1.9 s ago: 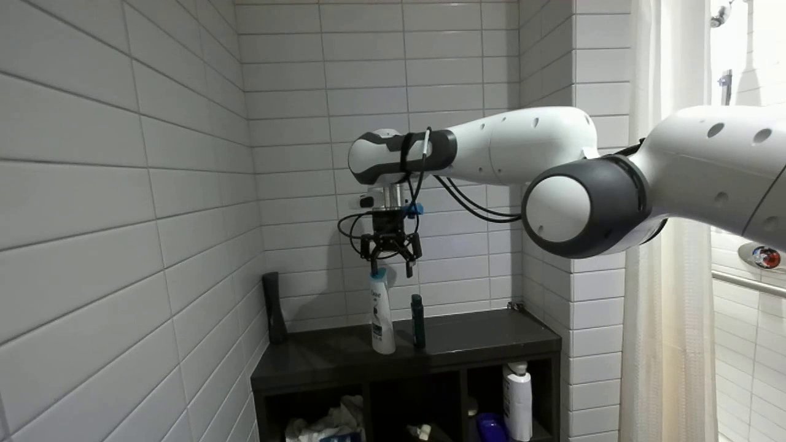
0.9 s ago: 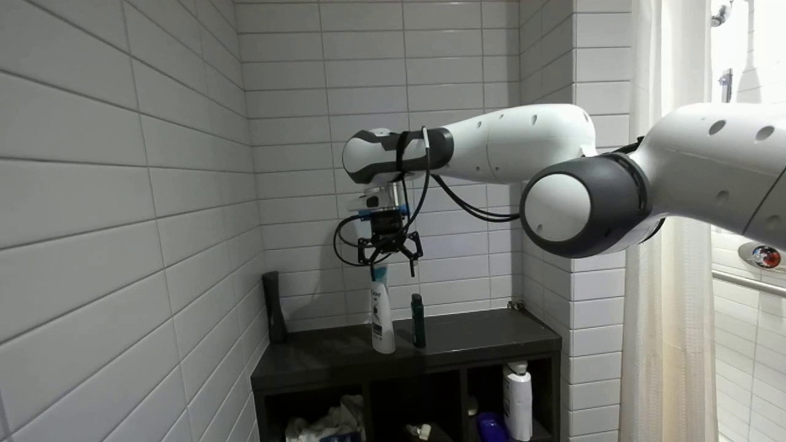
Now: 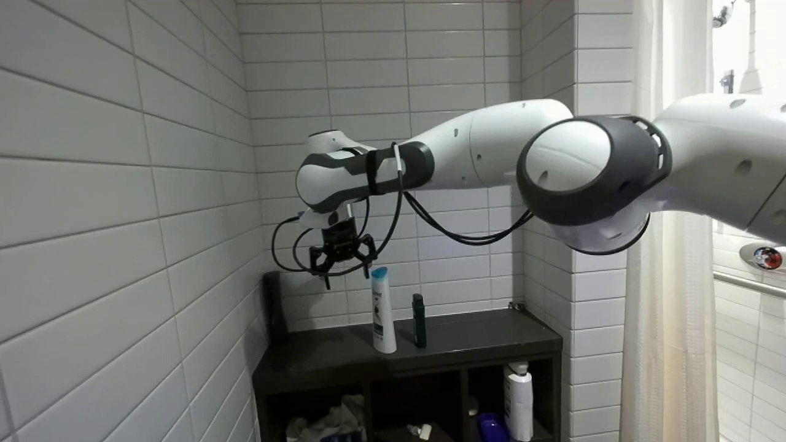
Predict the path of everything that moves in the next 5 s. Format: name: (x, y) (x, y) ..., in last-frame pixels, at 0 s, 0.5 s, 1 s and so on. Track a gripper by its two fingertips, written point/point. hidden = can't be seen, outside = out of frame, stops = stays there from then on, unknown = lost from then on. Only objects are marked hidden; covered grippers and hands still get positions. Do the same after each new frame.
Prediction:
gripper: (330, 288)/(365, 278) (323, 284)/(357, 272) (325, 284)/(359, 273) (328, 277)/(364, 266) (332, 268)/(367, 259) (345, 279)/(380, 271) (359, 281)/(393, 274) (364, 275)/(398, 268) (372, 268)/(404, 263) (352, 272)/(384, 266) (348, 276)/(381, 270)

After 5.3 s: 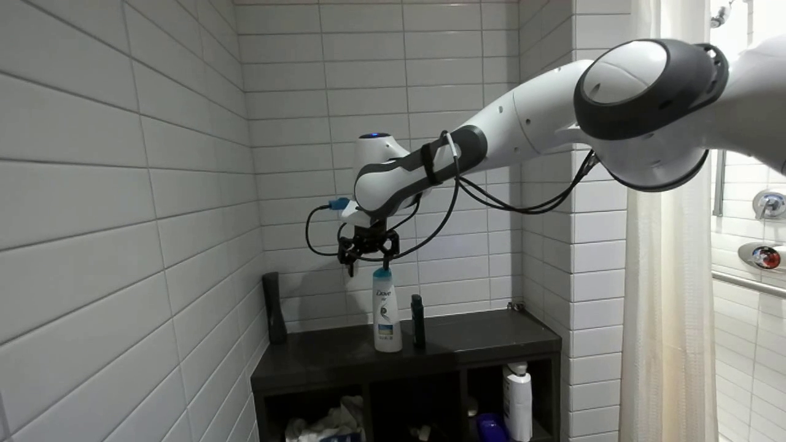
white shampoo bottle with blue cap: (386, 312) (387, 312) (387, 312) (384, 312) (382, 313) (378, 319) (375, 319) (371, 316) (371, 309) (373, 301) (377, 295)
gripper: (352, 275)/(384, 269) (356, 273)/(387, 267) (359, 273)/(390, 267) (359, 275)/(391, 269) (352, 282)/(385, 279) (340, 290)/(375, 291) (345, 291)/(375, 292) (352, 289)/(372, 290) (356, 284)/(371, 285) (361, 276)/(376, 275) (368, 266)/(383, 266)

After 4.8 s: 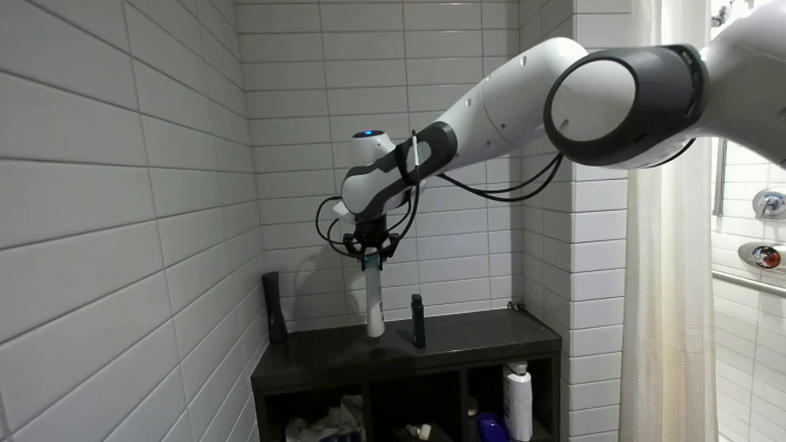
white shampoo bottle with blue cap: (375, 296) (382, 294) (403, 276) (419, 278) (434, 280) (449, 281) (457, 277) (465, 274) (465, 281) (464, 289) (451, 288)
small dark green bottle: (418, 320) (418, 320) (420, 320) (432, 328) (444, 335) (453, 341) stops
gripper: (365, 268)/(380, 268) (372, 267)/(388, 267) (391, 248)/(406, 247) (405, 232)/(421, 230) (423, 239)/(439, 238) (436, 250)/(452, 249) (445, 243)/(461, 242) (453, 239)/(469, 238) (460, 259)/(476, 260) (460, 270)/(477, 272) (444, 254)/(460, 254)

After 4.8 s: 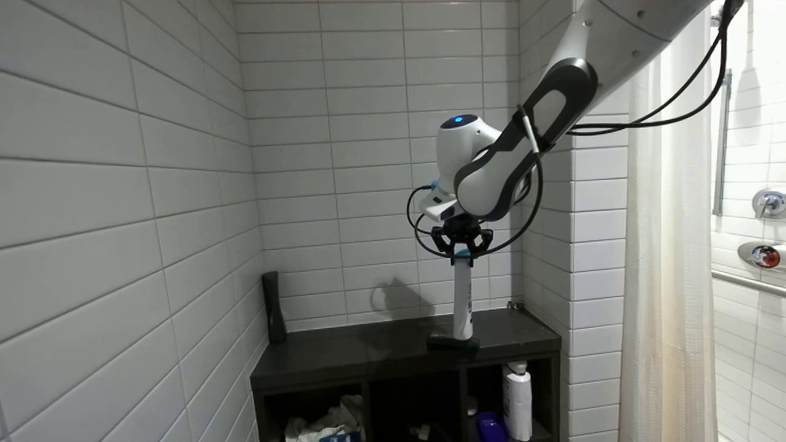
white shampoo bottle with blue cap: (463, 295) (432, 277) (404, 282) (384, 308) (382, 314) (382, 299) (384, 298) (383, 309) (382, 320) (385, 319) (387, 317)
gripper: (454, 264)/(470, 266) (422, 241)/(438, 240) (393, 250)/(408, 247) (365, 287)/(378, 280) (371, 292)/(381, 282) (370, 280)/(379, 268) (374, 278)/(382, 267) (376, 297)/(384, 287) (372, 298)/(380, 287) (372, 293)/(383, 279) (370, 283)/(388, 262)

